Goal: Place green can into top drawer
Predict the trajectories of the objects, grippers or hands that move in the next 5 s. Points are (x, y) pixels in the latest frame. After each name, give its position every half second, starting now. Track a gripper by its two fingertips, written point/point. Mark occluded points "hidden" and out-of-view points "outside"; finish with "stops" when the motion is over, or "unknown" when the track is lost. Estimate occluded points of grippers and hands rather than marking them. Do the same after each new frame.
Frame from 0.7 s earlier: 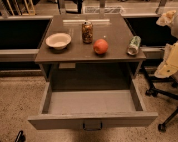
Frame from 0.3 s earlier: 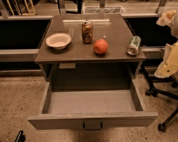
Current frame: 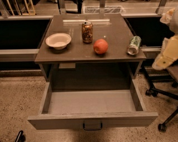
green can: (134, 45) (134, 45) (134, 45) (134, 45) (134, 45) (134, 45) (134, 45) (133, 45) (133, 45) (133, 44) (134, 39)
robot gripper: (154, 67)/(161, 20) (153, 51)/(168, 23) (149, 44)/(168, 25) (140, 42)/(162, 26) (127, 40)/(150, 27) (119, 41)/(150, 33) (118, 42)/(146, 38) (124, 44)/(142, 41) (126, 45)/(140, 42) (126, 44)/(139, 40) (127, 40)/(135, 34)

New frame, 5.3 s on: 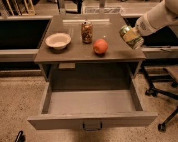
green can: (132, 37) (126, 47) (127, 49) (111, 66) (105, 73) (102, 82) (102, 88) (101, 86) (104, 88) (104, 90) (104, 90)
robot gripper: (125, 39)/(132, 31) (120, 50)/(127, 41) (121, 53)/(127, 43) (107, 71)/(111, 59) (102, 78)/(104, 65) (101, 87)/(101, 74) (101, 93)/(100, 81) (101, 92)/(100, 80) (103, 94)/(102, 82) (103, 95)/(102, 83) (103, 96)/(102, 83)

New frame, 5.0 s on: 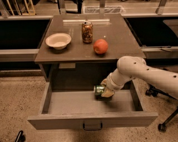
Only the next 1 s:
green can: (104, 90) (104, 94) (103, 95)
robot gripper: (103, 96)/(102, 83) (104, 101)/(102, 83) (107, 106)/(103, 77)

